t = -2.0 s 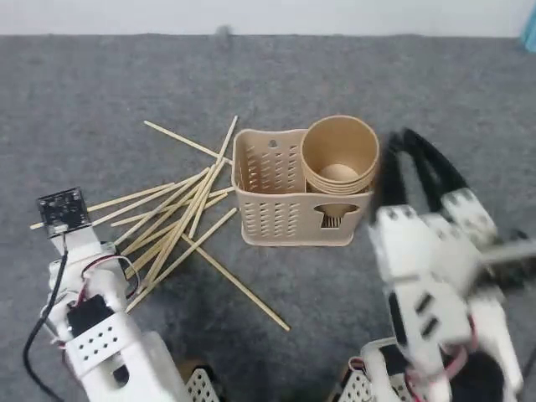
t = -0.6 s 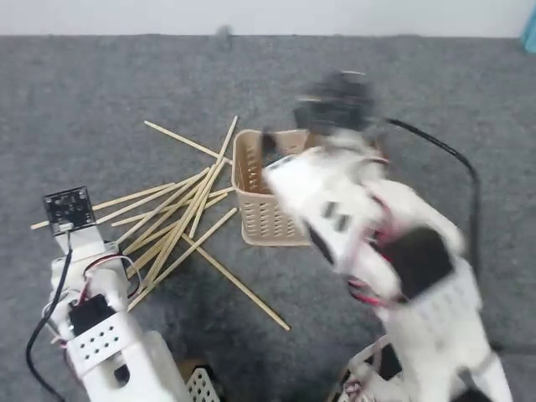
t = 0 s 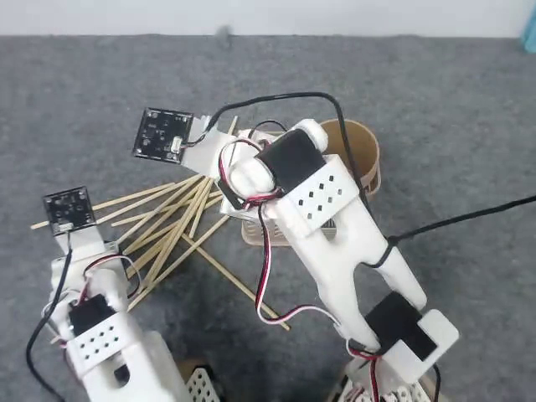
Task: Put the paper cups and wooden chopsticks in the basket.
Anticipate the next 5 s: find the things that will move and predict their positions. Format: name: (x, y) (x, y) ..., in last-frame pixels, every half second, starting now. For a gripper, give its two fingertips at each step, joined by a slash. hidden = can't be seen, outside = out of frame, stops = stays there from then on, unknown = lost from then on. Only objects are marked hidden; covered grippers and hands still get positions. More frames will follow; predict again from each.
beige perforated basket: (305, 188) (322, 183) (340, 178) (355, 174) (356, 175) (356, 175) stops
stack of brown paper cups: (341, 163) (360, 159) (379, 156) (394, 152) stops
wooden chopstick: (178, 263) (178, 263) (178, 263) (178, 263) (178, 263) (178, 263) (178, 263) (178, 263) (179, 262) (179, 260) (191, 267)
left gripper: (104, 281)/(111, 278) (104, 281)/(111, 278) (104, 281)/(111, 278) (104, 281)/(111, 278) (102, 280)/(109, 278) (80, 282)/(86, 278) (59, 275)/(65, 270) (54, 270)/(60, 265) stops
right gripper: (245, 191)/(251, 168) (264, 185)/(270, 164) (284, 179)/(289, 160) (302, 174)/(307, 155) (286, 201)/(294, 178) (234, 224)/(248, 201) (204, 228)/(220, 205) (201, 228)/(217, 207) (204, 223)/(221, 208) (208, 216)/(228, 208) (209, 210)/(226, 207)

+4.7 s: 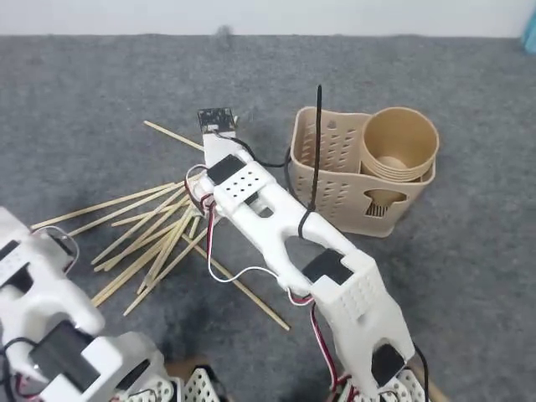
wooden chopstick: (179, 260) (199, 272) (215, 284) (214, 296) hidden hidden hidden (314, 113) (314, 112) (307, 145) (304, 165)
left gripper: (52, 271)/(58, 266) (52, 270)/(58, 265) (53, 269)/(59, 264) (56, 267)/(61, 262) (57, 265)/(63, 260) stops
right gripper: (209, 213)/(231, 208) (208, 209)/(222, 206) (202, 208)/(209, 207) (173, 216)/(181, 213) (144, 224)/(151, 216) (196, 162)/(205, 155) (248, 100)/(260, 93) (296, 45)/(309, 39) (296, 43)/(309, 38) (283, 90)/(294, 86) (266, 133)/(278, 127)

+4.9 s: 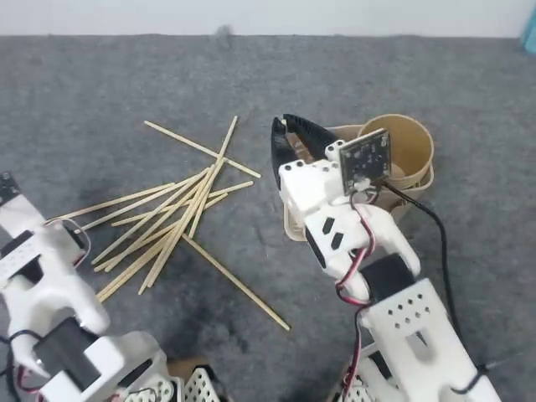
wooden chopstick: (177, 229) (177, 229) (177, 229) (177, 229) (177, 229) (177, 230) (177, 231) (178, 231) (178, 232) (196, 233) (198, 233)
wooden chopstick: (214, 177) (214, 177) (214, 177) (214, 177) (214, 177) (213, 177) (212, 177) (213, 177) (218, 178) (251, 193) (254, 194)
left gripper: (60, 263)/(66, 258) (59, 264)/(65, 259) (57, 265)/(63, 260) (51, 271)/(57, 265) stops
right gripper: (277, 121)/(287, 117) (237, 166)/(252, 153) (196, 211)/(217, 190) (164, 203)/(189, 189) (177, 171)/(211, 167) (187, 181)/(222, 176) (197, 180)/(225, 177) (204, 180)/(228, 178) (207, 180)/(228, 178) (212, 184)/(238, 181) (217, 182)/(237, 183)

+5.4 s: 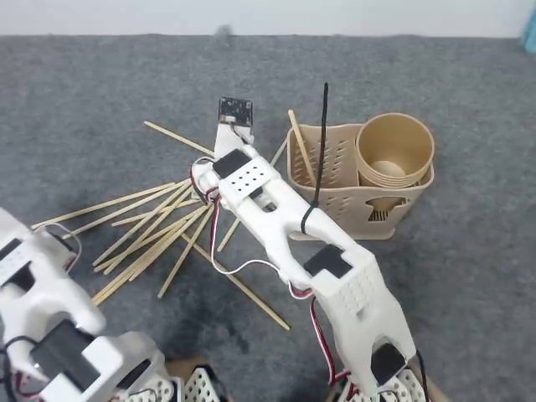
wooden chopstick: (184, 229) (205, 235) (206, 237) (195, 267) (220, 232) (255, 181) (290, 130) (341, 143) (353, 113) (338, 105) (316, 140)
wooden chopstick: (198, 233) (208, 238) stops
right gripper: (217, 184)/(236, 185) (210, 183)/(218, 184) (210, 180)/(217, 181) (185, 204)/(192, 203) (207, 172)/(217, 169) (241, 124)/(254, 121) (276, 77)/(291, 73) (341, 99)/(359, 96) (361, 73)/(378, 72) (343, 67)/(358, 66) (310, 105)/(324, 103)

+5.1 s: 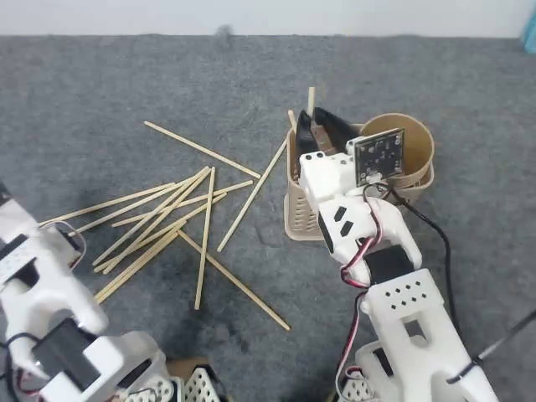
wooden chopstick: (306, 159) (320, 161) (334, 164) (337, 164) stops
wooden chopstick: (312, 147) hidden hidden hidden hidden (332, 154) stops
wooden chopstick: (205, 238) (205, 238) (205, 238) (205, 238) (204, 238) (203, 238) (207, 250) (212, 265) (223, 267) (257, 221) (310, 153)
right gripper: (304, 113)/(317, 111) (263, 139)/(279, 134) (221, 166)/(241, 158) (210, 173)/(229, 165) (206, 175)/(224, 169) (202, 177)/(219, 172) (195, 185)/(209, 181) (188, 195)/(198, 192) (191, 194)/(199, 191) (236, 150)/(251, 144) (313, 87)/(333, 81)

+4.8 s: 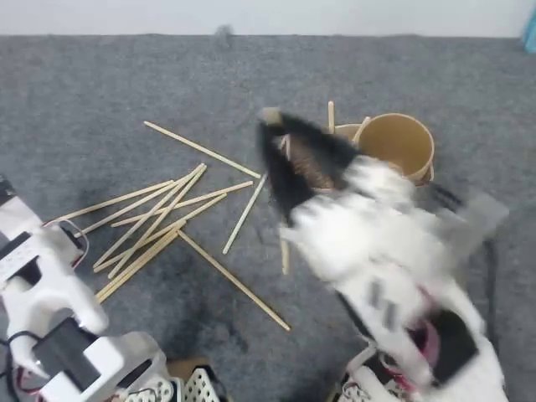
wooden chopstick: (278, 193) (358, 94) (332, 116) (319, 154) (333, 160) (338, 164) stops
left gripper: (59, 264)/(65, 259) (59, 264)/(65, 259) (59, 264)/(65, 259) (59, 264)/(65, 259) (59, 264)/(65, 259) (59, 264)/(65, 259) (60, 256)/(66, 251) (60, 238)/(66, 233) (93, 176)/(100, 171) (127, 139)/(135, 133) (142, 141)/(151, 134)
right gripper: (264, 123)/(281, 116) (386, 32)/(410, 28) (344, 43)/(358, 40) (312, 104)/(323, 103) (315, 118)/(342, 109) (285, 206)/(300, 193) (236, 289)/(232, 272) (238, 288)/(235, 274) (240, 289)/(239, 276) (242, 287)/(244, 271) (242, 287)/(244, 271)

